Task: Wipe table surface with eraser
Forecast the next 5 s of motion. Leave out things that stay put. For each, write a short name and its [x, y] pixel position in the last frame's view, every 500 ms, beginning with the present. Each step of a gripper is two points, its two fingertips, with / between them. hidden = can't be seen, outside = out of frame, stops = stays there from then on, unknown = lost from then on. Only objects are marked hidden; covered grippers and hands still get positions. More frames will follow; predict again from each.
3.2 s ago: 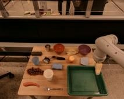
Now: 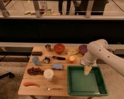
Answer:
robot's right gripper: [86, 73]/[82, 60] [83, 74]/[79, 61] [80, 73]/[76, 60] [73, 71]/[69, 59] [65, 67]/[60, 55] [58, 66]/[53, 54] [58, 65]/[53, 54] [53, 63]/[48, 52] [52, 63]/[46, 52] [50, 62]/[45, 52] [46, 62]/[41, 51]

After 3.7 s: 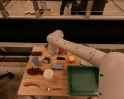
robot's right gripper: [53, 63]/[48, 52] [50, 62]/[45, 52] [49, 62]/[43, 52] [44, 61]/[38, 51] [41, 60]/[34, 50] [39, 59]/[31, 50] [37, 58]/[30, 50] [36, 58]/[32, 53] [35, 57]/[32, 54] [35, 59]/[27, 51] [33, 58]/[26, 50]

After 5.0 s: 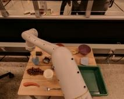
robot's right gripper: [33, 58]/[26, 50] [32, 56]/[26, 48] [34, 56]/[28, 47] [34, 55]/[29, 46] [34, 54]/[30, 45] [34, 55]/[32, 45] [35, 56]/[33, 47] [37, 57]/[36, 48] [38, 58]/[37, 49] [37, 56]/[36, 50] [37, 56]/[36, 51]

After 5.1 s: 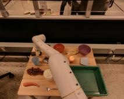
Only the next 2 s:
black rectangular eraser: [37, 54] [36, 54] [36, 54] [36, 56] [35, 56]
robot's right gripper: [37, 56]/[36, 52] [37, 56]/[36, 52] [37, 56]/[36, 52] [35, 55]/[35, 54] [35, 55]/[35, 55]

